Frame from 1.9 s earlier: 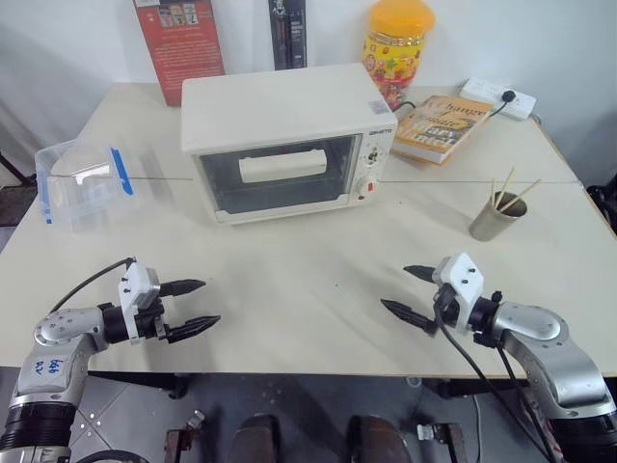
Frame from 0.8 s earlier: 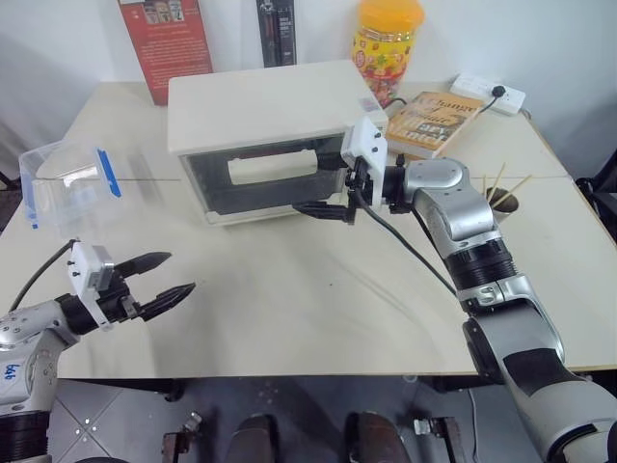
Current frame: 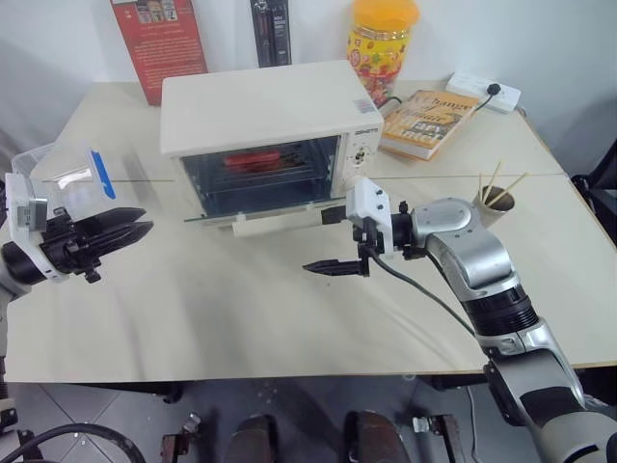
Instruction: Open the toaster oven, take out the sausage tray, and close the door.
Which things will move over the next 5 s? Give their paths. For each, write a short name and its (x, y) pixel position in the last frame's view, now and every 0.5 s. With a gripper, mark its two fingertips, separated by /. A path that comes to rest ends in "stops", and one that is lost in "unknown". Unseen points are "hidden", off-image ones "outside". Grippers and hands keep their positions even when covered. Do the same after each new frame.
glass oven door with white handle: (270, 211) (276, 220) (279, 233) (277, 249) stops
metal baking tray: (261, 162) (265, 162) (266, 161) (264, 161) (266, 161) (260, 162) (260, 162) (261, 174) (264, 190) (265, 203) (264, 217)
red sausage: (252, 158) (255, 157) (258, 157) (255, 157) (256, 157) (251, 158) (251, 158) (252, 170) (255, 185) (255, 198) (252, 211)
left gripper: (147, 211)/(154, 223) (204, 213)/(209, 217) (221, 227)/(225, 231) (230, 250)/(232, 254) (220, 232)/(228, 241) (196, 211)/(222, 237) (201, 193)/(227, 216) (202, 177)/(228, 199) (196, 177)/(221, 200) (187, 200)/(208, 216) (180, 227)/(198, 233)
right gripper: (308, 218)/(302, 267) (310, 228)/(301, 274) (341, 249)/(332, 294) (347, 218)/(334, 262) (285, 198)/(273, 221) (269, 186)/(268, 198) (275, 178)/(275, 186) (277, 190)/(279, 196) (282, 205)/(283, 211) (284, 219)/(287, 225) (284, 233)/(287, 238)

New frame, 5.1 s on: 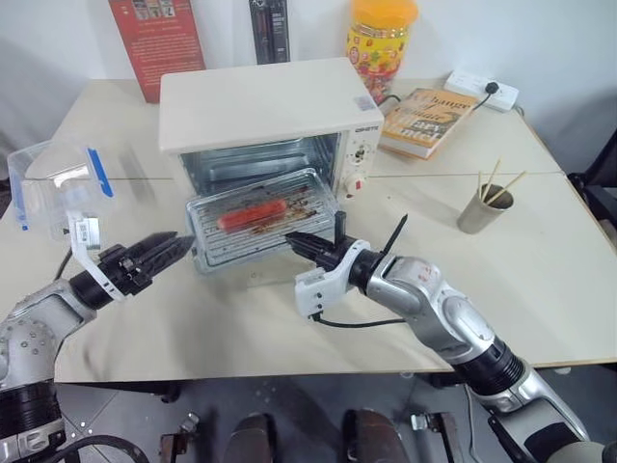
glass oven door with white handle: (276, 252) (281, 250) (281, 250) (282, 250) (284, 250) (288, 250) (289, 250) (284, 250) (281, 250) (275, 239) (264, 179)
metal baking tray: (263, 220) (260, 232) (259, 239) (260, 243) (269, 260) (265, 273) (226, 279) (180, 291) (135, 316) (107, 337) (148, 336)
red sausage: (252, 214) (250, 227) (248, 232) (249, 235) (258, 254) (258, 271) (225, 280) (184, 291) (144, 317) (118, 340) (152, 338)
left gripper: (178, 232)/(196, 236) (221, 253)/(224, 260) (220, 248)/(218, 255) (221, 250)/(218, 257) (233, 269)/(231, 276) (228, 282)/(225, 288) (194, 295)/(192, 302) (154, 317)/(155, 324) (116, 349)/(119, 355) (90, 376)/(94, 381) (124, 367)/(126, 373)
right gripper: (284, 235)/(287, 241) (284, 245)/(287, 250) (282, 255)/(285, 259) (282, 258)/(285, 262) (283, 243)/(292, 291) (317, 267)/(325, 325) (355, 282)/(358, 296) (352, 271)/(353, 274) (339, 266)/(340, 270) (333, 249)/(334, 252) (321, 175)/(324, 180)

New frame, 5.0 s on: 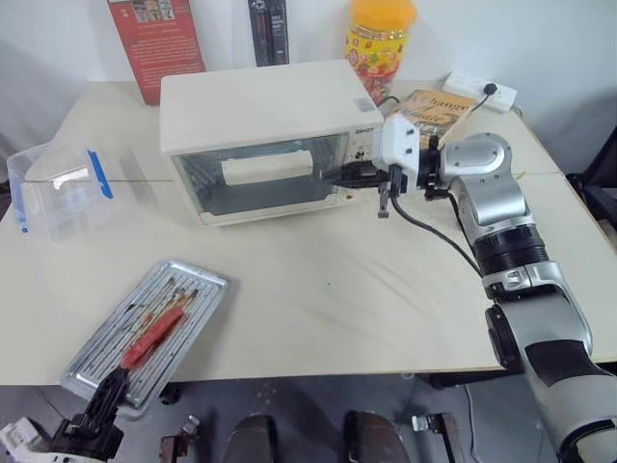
glass oven door with white handle: (264, 179) (276, 178) (333, 173) (345, 171) (318, 169) (293, 170) (291, 170) (288, 171) (295, 172) (290, 172) (284, 172)
metal baking tray: (148, 336) (220, 305) (273, 295) (282, 292) (260, 291) (244, 293) (254, 282) (295, 278) (320, 281) (317, 280) (312, 280)
red sausage: (152, 338) (212, 288) (269, 284) (280, 280) (262, 282) (259, 294) (278, 307) (309, 303) (334, 301) stops
left gripper: (124, 367)/(126, 373) (186, 321)/(184, 330) (237, 304)/(234, 311) (249, 301)/(245, 308) (229, 305)/(226, 312) (217, 310)/(214, 317) (222, 297)/(219, 304) (256, 285)/(253, 292) (283, 277)/(277, 283) (256, 265)/(246, 272) (216, 261)/(209, 265)
right gripper: (321, 175)/(324, 180) (348, 205)/(350, 214) (391, 231)/(390, 279) (396, 232)/(391, 278) (388, 233)/(387, 279) (380, 231)/(383, 277) (380, 233)/(384, 278) (402, 240)/(401, 285) (421, 244)/(414, 288) stops

